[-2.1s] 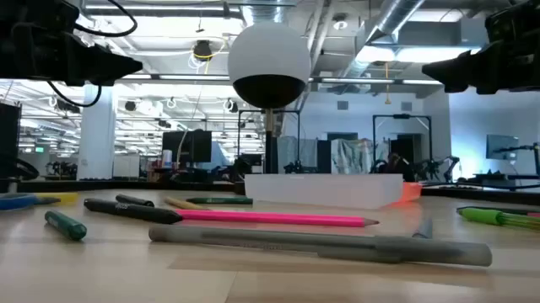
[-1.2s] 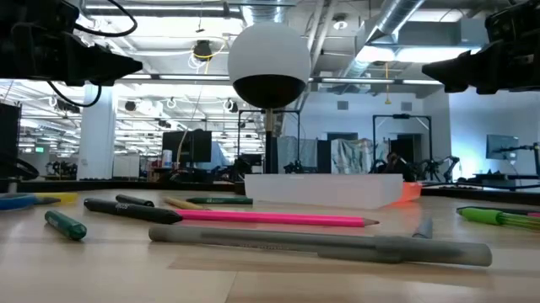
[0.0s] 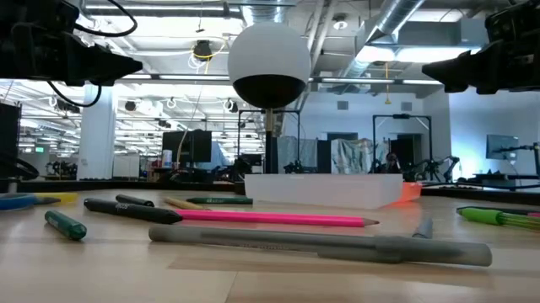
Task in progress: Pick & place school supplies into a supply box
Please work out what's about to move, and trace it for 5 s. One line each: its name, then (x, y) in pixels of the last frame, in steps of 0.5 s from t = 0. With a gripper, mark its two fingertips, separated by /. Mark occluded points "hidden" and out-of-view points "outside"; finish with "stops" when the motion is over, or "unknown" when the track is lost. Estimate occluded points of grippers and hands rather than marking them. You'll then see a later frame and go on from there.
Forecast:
robot's left gripper: (142, 66)/(134, 63) (142, 67)/(134, 61) (142, 69)/(134, 60) (141, 38)/(132, 27) outside outside outside (172, 57)/(163, 50) (83, 108)/(73, 106) (11, 120)/(0, 120) outside
robot's right gripper: (430, 69)/(422, 71) (428, 61)/(421, 64) (429, 52)/(422, 59) (441, 6)/(433, 14) outside outside outside (323, 22)/(318, 26) (365, 5)/(352, 9) (381, 2)/(365, 7) (348, 59)/(335, 60)

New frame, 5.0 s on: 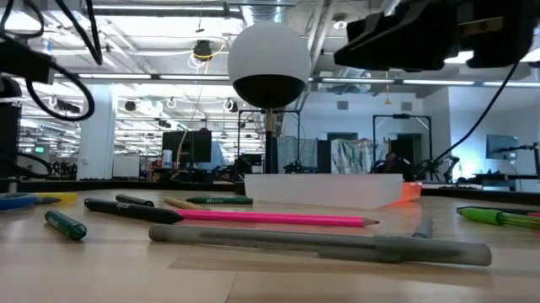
yellow pen: (35, 199) (35, 199) (35, 199) (37, 198) (42, 198) (47, 199) (52, 199) (54, 199) (56, 198) (61, 197) (79, 195)
grey marker: hidden hidden hidden (19, 190) (25, 191) (31, 192) (37, 193) (39, 192) (40, 190) (45, 190) (61, 192)
robot's left gripper: outside outside outside outside outside (15, 203)/(13, 205) (23, 200)/(17, 205) (24, 200)/(22, 202) (25, 199)/(22, 203) (38, 186)/(35, 188) (55, 173)/(52, 175)
robot's right gripper: (348, 59)/(335, 60) (332, 76)/(321, 76) (332, 75)/(321, 76) (345, 77)/(332, 79) (351, 83)/(337, 84) (354, 91)/(340, 92) stops

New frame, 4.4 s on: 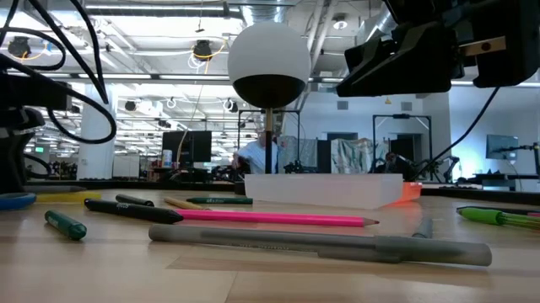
yellow pen: (57, 198) (75, 195) (93, 193) (84, 194) (84, 194) (122, 162) (169, 131) (251, 102) (303, 147) hidden hidden
grey marker: (41, 189) (58, 192) (74, 194) (79, 199) stops
robot's left gripper: (27, 196)/(24, 199) (51, 173)/(49, 175) (86, 181)/(81, 186) (78, 191)/(70, 196) (74, 198)/(70, 201) (95, 183)/(92, 186) (184, 129)/(183, 132) (254, 105)/(254, 106) (309, 148)/(309, 151) (319, 156)/(318, 163) (307, 127)/(308, 140)
robot's right gripper: (354, 91)/(340, 92) (354, 91)/(340, 93) (354, 92)/(340, 94) (356, 96)/(342, 98) (356, 96)/(342, 98) (356, 96)/(342, 98) (349, 99)/(337, 101) (402, 50)/(378, 54) outside/(433, 6) (444, 65)/(421, 68) (423, 100)/(407, 98)

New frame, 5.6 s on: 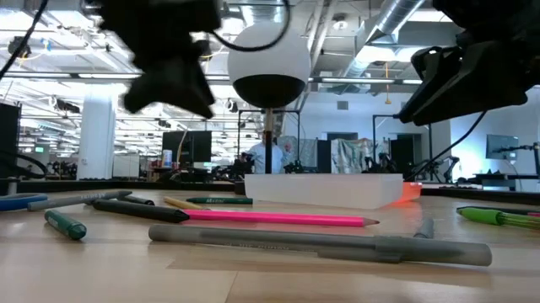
dark pen: hidden hidden hidden hidden hidden hidden hidden hidden hidden (532, 211) (519, 196)
robot's left gripper: (211, 102)/(208, 115) (203, 86)/(186, 81) (181, 108)/(181, 111) (186, 103)/(183, 108) (186, 106)/(183, 110) (185, 106)/(183, 111) (185, 106)/(183, 111) (185, 106)/(182, 111) (185, 106)/(182, 111) (184, 110)/(181, 115) (184, 110)/(181, 115)
robot's right gripper: (416, 122)/(404, 120) (441, 106)/(424, 106) (457, 141)/(443, 138) (504, 121)/(490, 124) outside/(535, 178) outside/(538, 198) outside/(538, 215) outside outside outside outside

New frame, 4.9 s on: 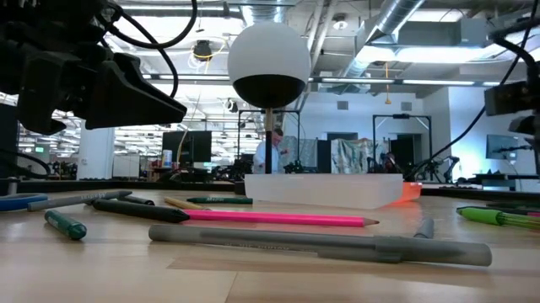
dark pen: (528, 206) (481, 157) (354, 132) (353, 167) hidden hidden hidden hidden hidden hidden hidden
robot's left gripper: (184, 110)/(181, 115) (184, 109)/(181, 114) (186, 104)/(183, 109) (187, 102)/(184, 106) (187, 102)/(184, 106) (193, 130)/(189, 131) (210, 143)/(207, 147) (229, 174)/(228, 178) (218, 188)/(217, 190) stops
robot's right gripper: outside (479, 157)/(479, 157) (358, 137)/(358, 137) (352, 177)/(352, 177) (348, 174)/(351, 173) (353, 93)/(350, 91) (428, 73)/(417, 72) (484, 41)/(464, 45) (508, 28)/(484, 34) (508, 28)/(484, 35) (512, 26)/(487, 33)

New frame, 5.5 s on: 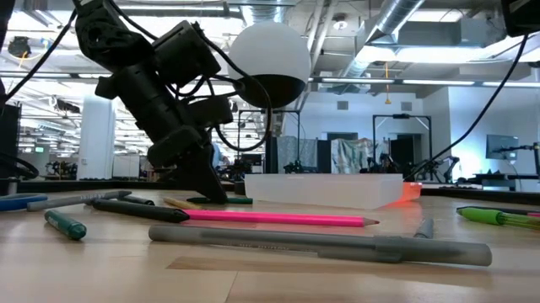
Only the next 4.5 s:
dark green marker: (219, 200) (219, 200) (219, 200) (213, 200) (204, 201) (193, 201) (183, 201) (233, 176) (284, 150) (298, 159)
tan pencil: (186, 205) (186, 205) (186, 205) (186, 205) (183, 205) (179, 206) stops
robot's left gripper: (215, 208)/(214, 211) (208, 212)/(208, 215) (203, 216)/(203, 217) (191, 221)/(190, 221) (164, 212)/(163, 213) (168, 211)/(167, 212) (177, 209)/(177, 210) (226, 163)/(225, 163) (299, 117)/(299, 117) (298, 159)/(297, 160)
robot's right gripper: outside/(525, 16) outside/(520, 16) outside/(520, 16) outside/(521, 16) outside/(522, 17) outside/(521, 26) outside/(520, 33) outside/(520, 33) outside/(519, 33) (538, 72)/(513, 77)

